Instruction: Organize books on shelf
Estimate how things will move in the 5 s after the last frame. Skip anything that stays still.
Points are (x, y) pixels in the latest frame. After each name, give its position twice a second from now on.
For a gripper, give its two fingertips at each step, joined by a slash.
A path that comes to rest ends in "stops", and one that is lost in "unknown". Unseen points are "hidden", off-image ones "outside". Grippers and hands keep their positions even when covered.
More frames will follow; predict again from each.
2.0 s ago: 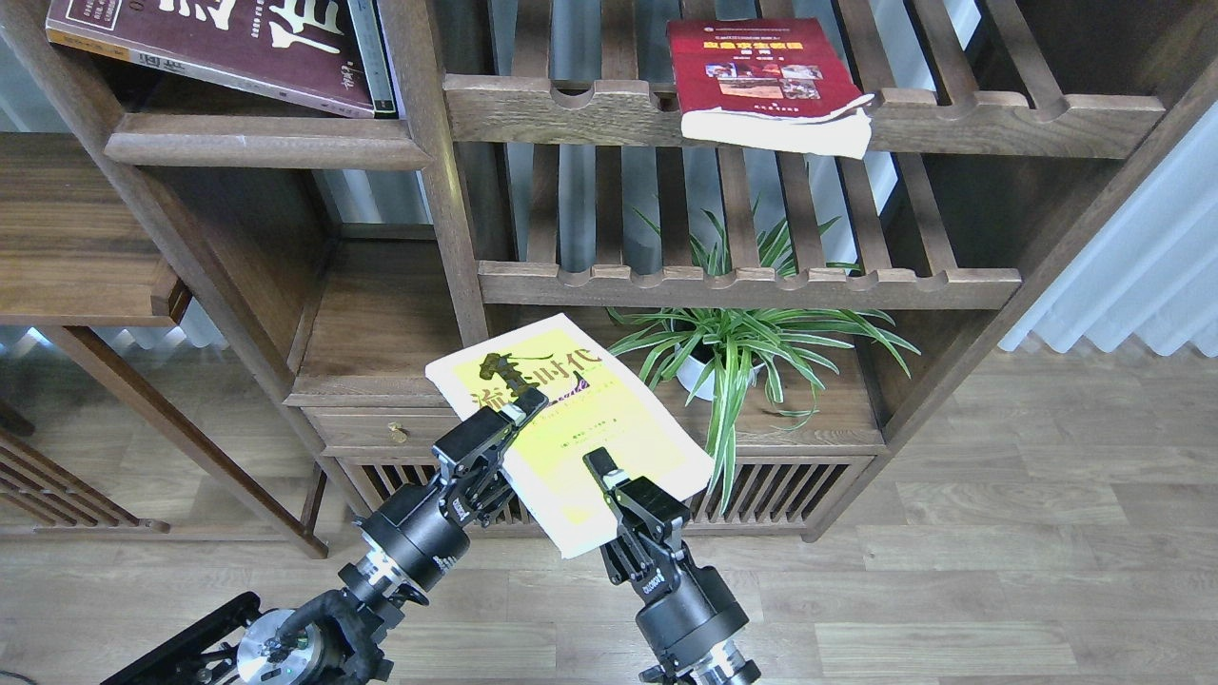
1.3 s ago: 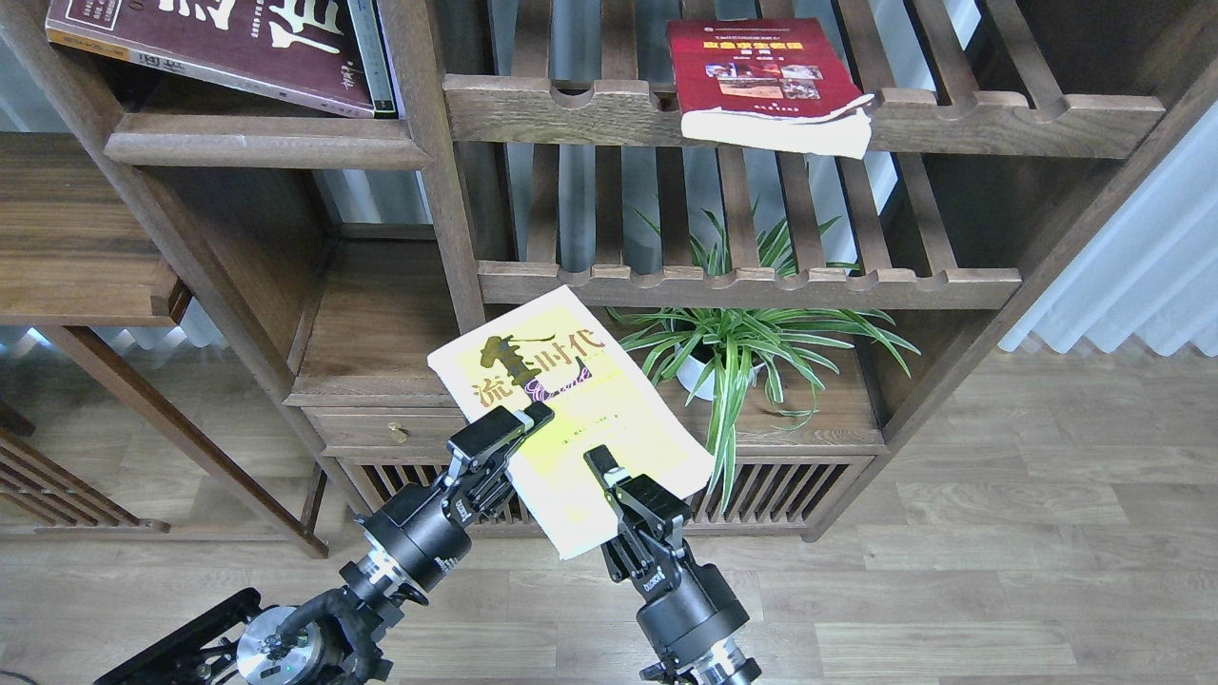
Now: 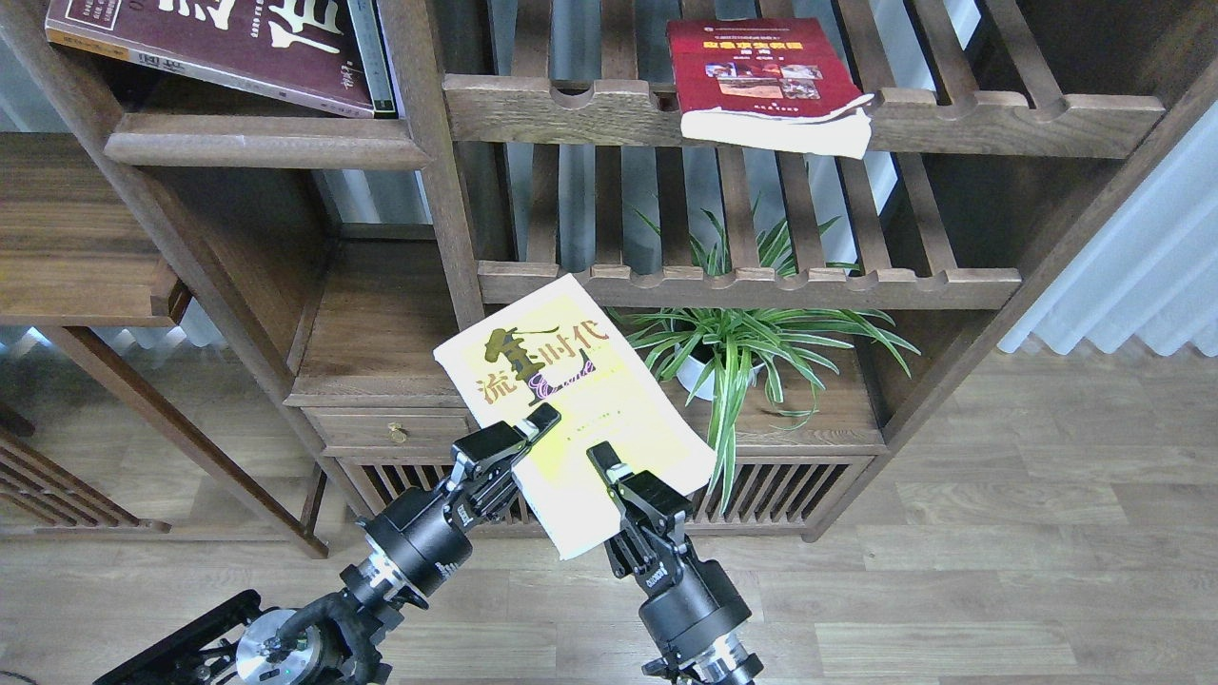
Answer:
yellow book: (573, 413) (569, 407) (565, 409) (554, 403) (524, 398) (474, 317) (428, 191) (283, 67) (224, 40) (171, 19) (137, 6)
robot's left gripper: (562, 416)/(568, 422) (560, 415)/(566, 421) (562, 418)/(568, 423) (556, 409)/(564, 417) (522, 411)/(528, 418) (475, 351)/(481, 357) (457, 236)/(463, 242) (295, 83)/(303, 88) outside outside outside
robot's right gripper: (605, 448)/(585, 456) (619, 434)/(592, 444) (647, 429)/(587, 451) (701, 414)/(633, 433) (706, 430)/(640, 449) (727, 442)/(661, 459) stops

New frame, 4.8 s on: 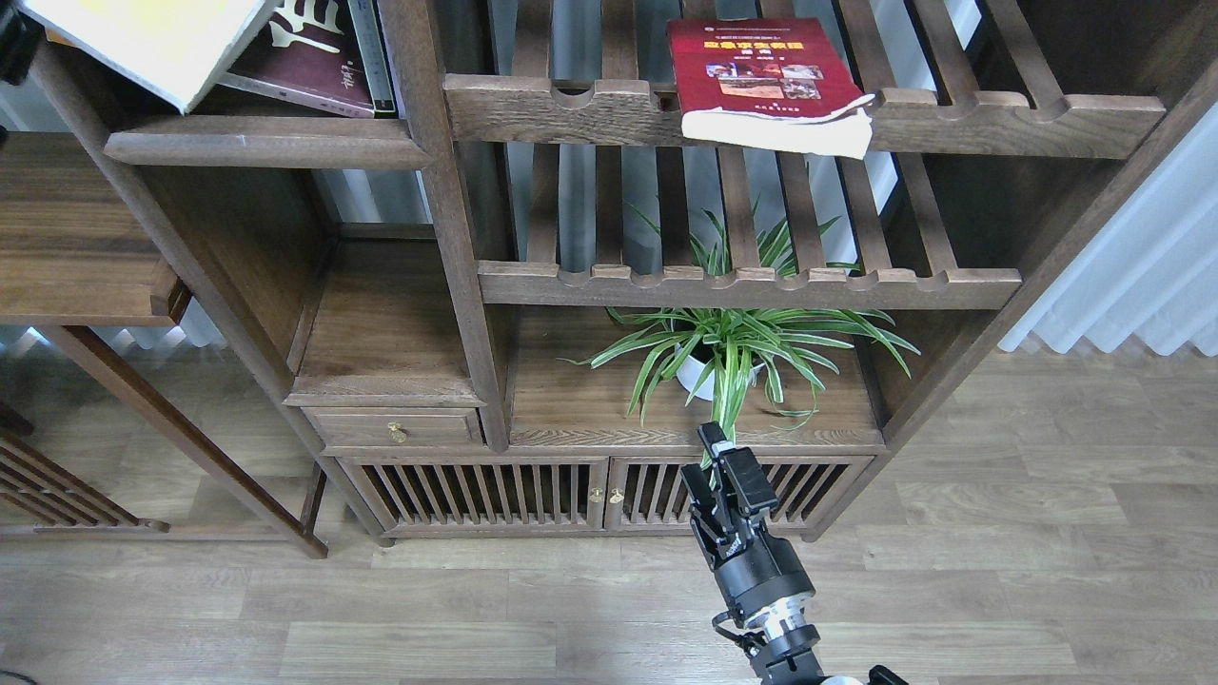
yellow book: (145, 8) (124, 4) (152, 4) (240, 8) (268, 5) (287, 5) (308, 12) (321, 15) (281, 26) (224, 30) (215, 30)
robot's right gripper: (728, 441)/(664, 459) (728, 445)/(663, 462) (708, 450)/(643, 470) (702, 455)/(636, 477) (679, 457)/(613, 483) (678, 456)/(612, 482) (678, 457)/(613, 483) (678, 458)/(612, 484) (678, 463)/(612, 489) (675, 453)/(609, 479) (687, 417)/(620, 439)

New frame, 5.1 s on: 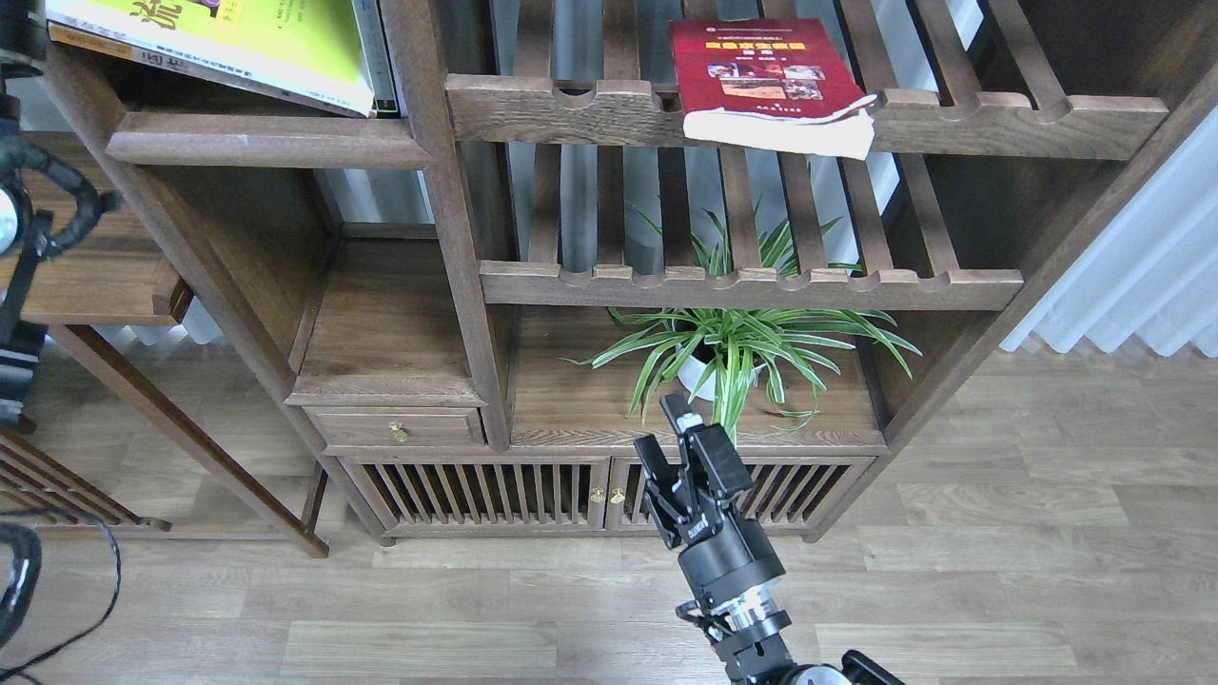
red book: (767, 84) (767, 84) (767, 84) (767, 84) (765, 78) (756, 79) (754, 80) (754, 80) (754, 80) (754, 80) (809, 45)
robot's left gripper: outside outside (268, 44)/(377, 109) (352, 149)/(443, 213) (376, 160)/(465, 222) (371, 158)/(460, 220) (371, 161)/(459, 222) (360, 156)/(449, 217) stops
robot's right gripper: (685, 401)/(617, 422) (675, 329)/(606, 350) (725, 239)/(652, 253) (779, 173)/(702, 181) (827, 110)/(748, 112) (804, 117)/(725, 122) (777, 116)/(701, 124) (772, 103)/(695, 111) (776, 92)/(702, 100) (783, 82)/(713, 89) (767, 60)/(762, 60)

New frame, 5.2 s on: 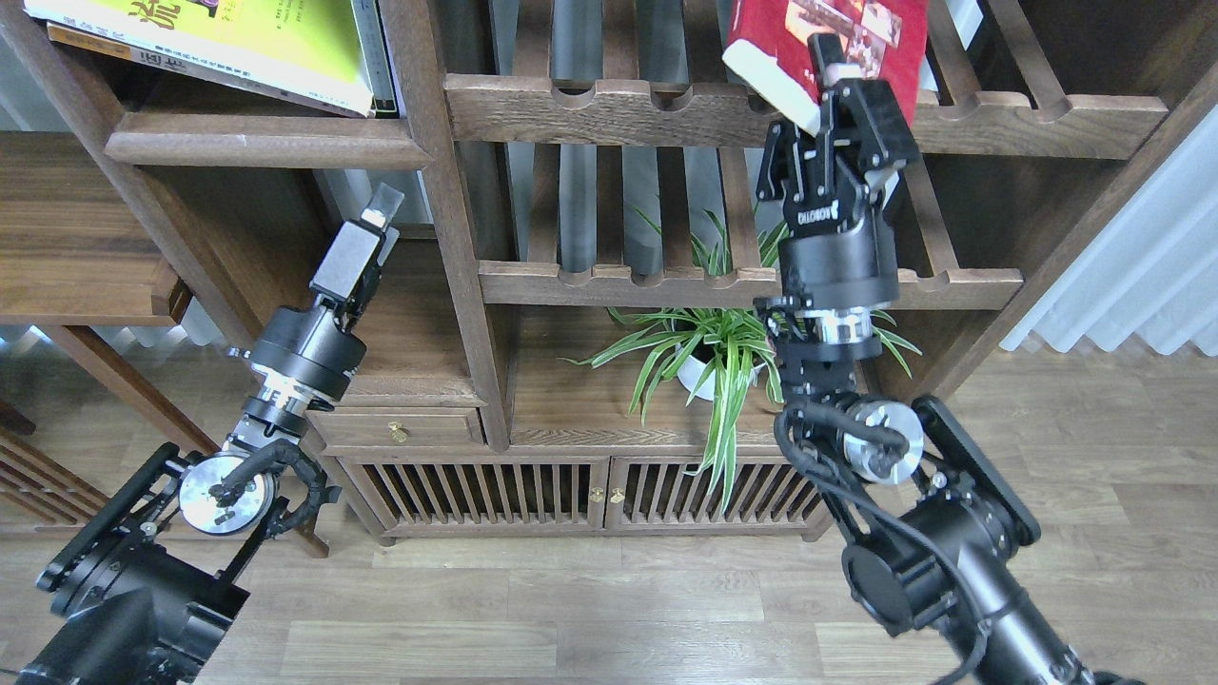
red book: (832, 30) (665, 141) (642, 353) (567, 396) (555, 415) (537, 435) (544, 429) (546, 428) (536, 425) (482, 376) (394, 246)
robot's left gripper: (351, 169)/(439, 224) (373, 195)/(461, 244) (365, 256)/(447, 275) (379, 295)/(441, 344) (460, 365)/(514, 418) (494, 382)/(538, 429) (546, 420)/(552, 428) (549, 431)/(555, 437) (540, 432)/(543, 437) (499, 401)/(500, 402) (429, 315)/(429, 315)
robot's right gripper: (794, 26)/(791, 26) (692, 141)/(689, 141) (631, 341)/(628, 341) (571, 417)/(568, 419) (555, 446)/(551, 448) (531, 467)/(528, 470) (531, 467)/(527, 470) (544, 454)/(507, 482) (589, 425)/(523, 471) (696, 374)/(630, 401) (725, 352)/(659, 376)

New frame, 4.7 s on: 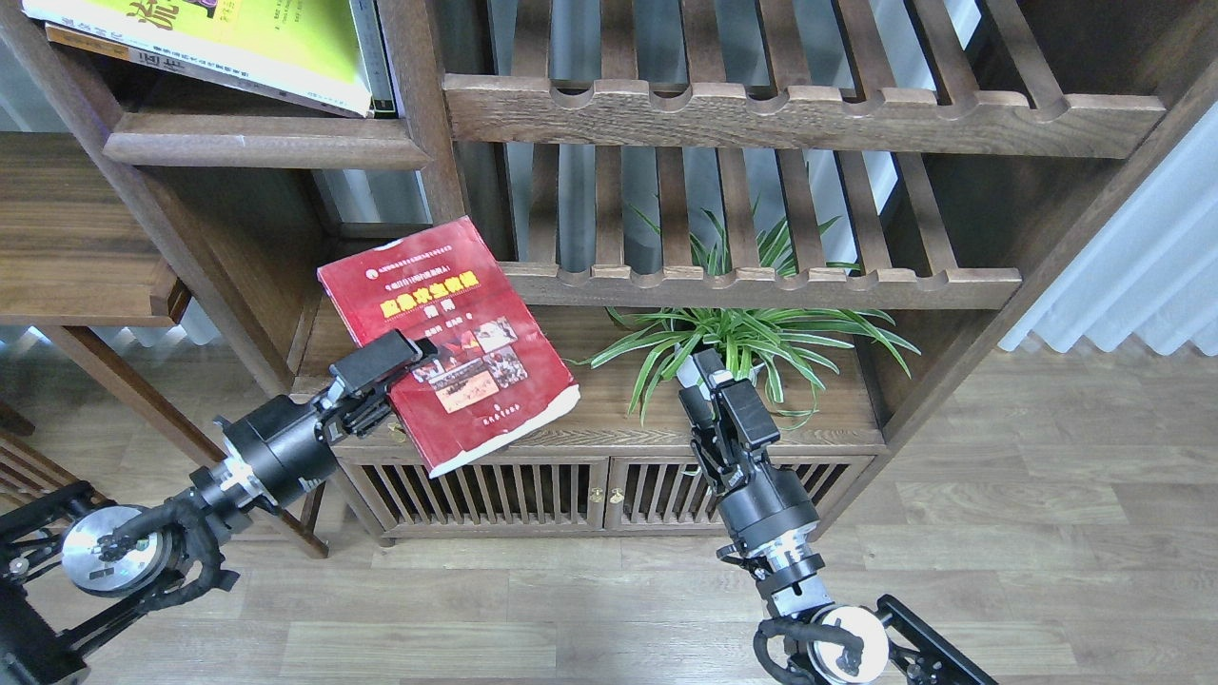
red book: (447, 344) (353, 171) (208, 32) (191, 12) (267, 7) (280, 5) (294, 4) (304, 10) (268, 21) (231, 29) (219, 32)
robot's left gripper: (466, 367)/(466, 367) (387, 273)/(387, 273) (261, 18)/(261, 18) outside outside outside outside outside outside outside outside
robot's right gripper: (727, 371)/(661, 394) (725, 354)/(658, 378) (725, 354)/(657, 379) (713, 359)/(646, 386) (704, 354)/(636, 382) (692, 351)/(623, 381) stops

